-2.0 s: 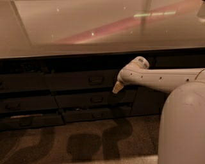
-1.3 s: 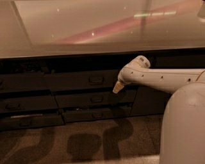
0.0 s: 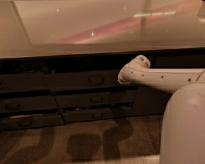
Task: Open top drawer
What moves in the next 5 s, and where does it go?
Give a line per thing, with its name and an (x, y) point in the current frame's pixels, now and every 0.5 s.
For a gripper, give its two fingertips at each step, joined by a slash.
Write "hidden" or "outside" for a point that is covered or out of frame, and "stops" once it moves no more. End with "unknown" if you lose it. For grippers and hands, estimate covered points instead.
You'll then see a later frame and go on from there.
dark gray drawer: (94, 76) (94, 76) (94, 76) (94, 77) (94, 78) (94, 80) (94, 80) (94, 81) (94, 82) stops
robot gripper: (115, 82)/(116, 78) (115, 82)/(116, 78) (115, 82)/(116, 78) (116, 83)/(117, 79) (117, 84)/(119, 80) (118, 85)/(120, 81) (119, 86)/(120, 81) (119, 86)/(120, 82) (119, 87)/(121, 83) (119, 88)/(121, 84) (120, 89)/(122, 84)

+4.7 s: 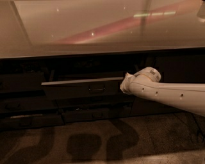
robot gripper: (119, 88)/(121, 84) (120, 89)/(122, 85) (122, 91)/(124, 86) (122, 91)/(124, 86) (123, 91)/(124, 87) (123, 90)/(124, 86) (123, 87)/(124, 84) (123, 80)/(125, 77) (123, 78)/(124, 75) (120, 75)/(121, 72) (117, 75)/(118, 72)

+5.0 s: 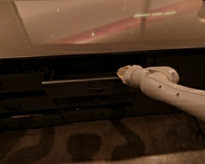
robot gripper: (117, 75)/(118, 72) (115, 75)/(116, 72) (111, 75)/(112, 72) (111, 75)/(112, 72) (111, 76)/(112, 74) (113, 73)/(114, 71) (114, 70)/(115, 68) (113, 71)/(114, 69) (112, 72)/(113, 70) (112, 73)/(113, 71) (111, 75)/(112, 72)

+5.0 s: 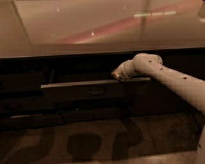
dark gray drawer: (94, 84) (94, 86) (94, 86) (95, 88) (95, 90) (95, 92) (96, 95) (96, 97) (96, 100) (96, 103) (96, 104)
green chip bag: (87, 63) (87, 65) (87, 65) (87, 67) (87, 70) (87, 73) (87, 76) (87, 78) (87, 81) (87, 84) (88, 86)
robot gripper: (111, 75)/(112, 72) (111, 75)/(112, 73) (112, 76)/(113, 73) (108, 81)/(120, 67) (105, 86)/(127, 61) (109, 91)/(131, 66) (113, 95)/(136, 71) (117, 100)/(140, 76) (119, 104)/(143, 79) (122, 109)/(147, 83) (123, 111)/(147, 85)

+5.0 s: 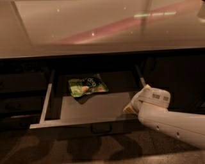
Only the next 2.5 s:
dark gray drawer: (96, 104) (97, 110) (97, 115) (98, 122) (98, 125) (98, 125)
green chip bag: (88, 86) (88, 93) (88, 99) (89, 108) (89, 111) (89, 111)
robot gripper: (123, 111)/(147, 85) (123, 116)/(147, 88) (125, 125)/(150, 96) (129, 139)/(154, 109) (130, 143)/(156, 113) (133, 127)/(163, 100)

